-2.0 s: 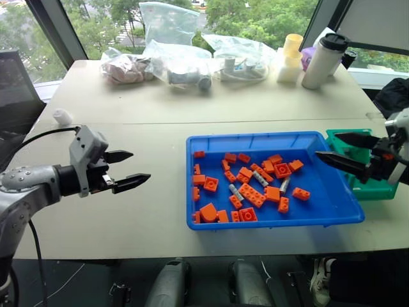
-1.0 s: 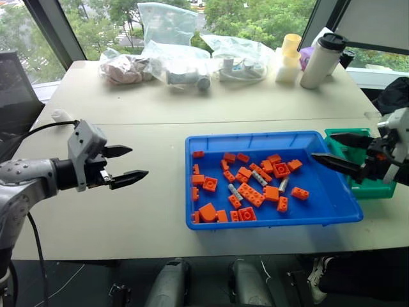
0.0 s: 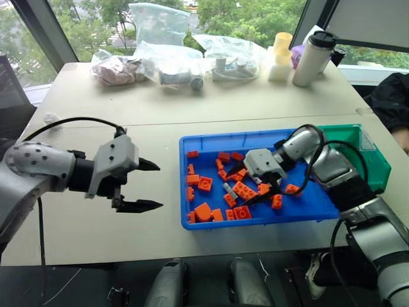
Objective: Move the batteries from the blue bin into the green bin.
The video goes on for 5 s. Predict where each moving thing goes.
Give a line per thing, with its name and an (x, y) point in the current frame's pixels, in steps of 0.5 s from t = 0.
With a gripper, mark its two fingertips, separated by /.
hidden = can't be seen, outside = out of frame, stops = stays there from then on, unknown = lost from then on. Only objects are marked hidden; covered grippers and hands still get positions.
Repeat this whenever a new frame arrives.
silver battery: (231, 191) (229, 191) (232, 175) (273, 144) (360, 129) (343, 144) hidden hidden hidden hidden hidden
left gripper: (160, 169)/(164, 205) (163, 167)/(167, 202) (166, 162)/(173, 196) (183, 149)/(190, 182) (217, 127)/(225, 159) (220, 126)/(229, 158) (203, 139)/(207, 172) (199, 144)/(203, 178) stops
right gripper: (226, 176)/(238, 206) (221, 179)/(233, 204) (226, 166)/(235, 184) (273, 135)/(269, 153) (369, 125)/(346, 133) (380, 130)/(348, 138) (309, 136)/(290, 157) (266, 151)/(261, 180) (254, 163)/(256, 188) (250, 171)/(253, 186) (251, 172)/(250, 183)

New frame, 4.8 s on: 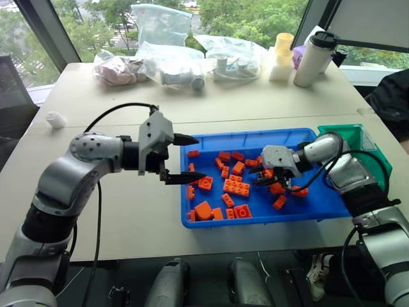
silver battery: (259, 175) (259, 174) (258, 173) (258, 173) (251, 173) (296, 140) (347, 139) (357, 155) (353, 157) (349, 160) (348, 163)
left gripper: (199, 142)/(207, 175) (197, 146)/(204, 180) (195, 150)/(201, 185) (196, 149)/(203, 183) (196, 148)/(204, 181) (208, 139)/(216, 171) (225, 131)/(233, 163) (226, 136)/(232, 168) (218, 146)/(223, 179) (209, 155)/(213, 190) (211, 156)/(215, 192)
right gripper: (248, 172)/(252, 183) (257, 172)/(248, 182) (265, 173)/(245, 182) (264, 175)/(242, 182) (258, 176)/(245, 182) (302, 144)/(294, 148) (354, 136)/(345, 139) (352, 150)/(342, 153) (327, 159)/(312, 162) (302, 168)/(283, 172) (292, 176)/(280, 179)

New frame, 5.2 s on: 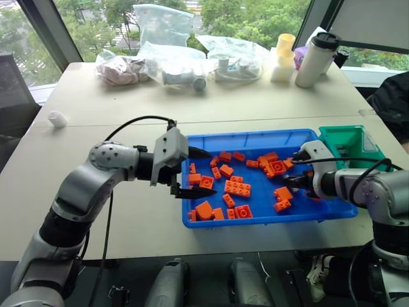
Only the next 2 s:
silver battery: (347, 163) hidden (348, 167) (349, 180) (349, 181)
silver battery: (293, 184) (321, 149) (366, 146) (354, 173) (355, 174)
left gripper: (213, 155)/(217, 192) (217, 138)/(224, 171) (231, 119)/(241, 150) (218, 126)/(227, 157) (175, 140)/(186, 169)
right gripper: (293, 177)/(284, 179) (321, 139)/(312, 143) (374, 131)/(361, 133) (381, 132)/(351, 134) (369, 145)/(348, 159)

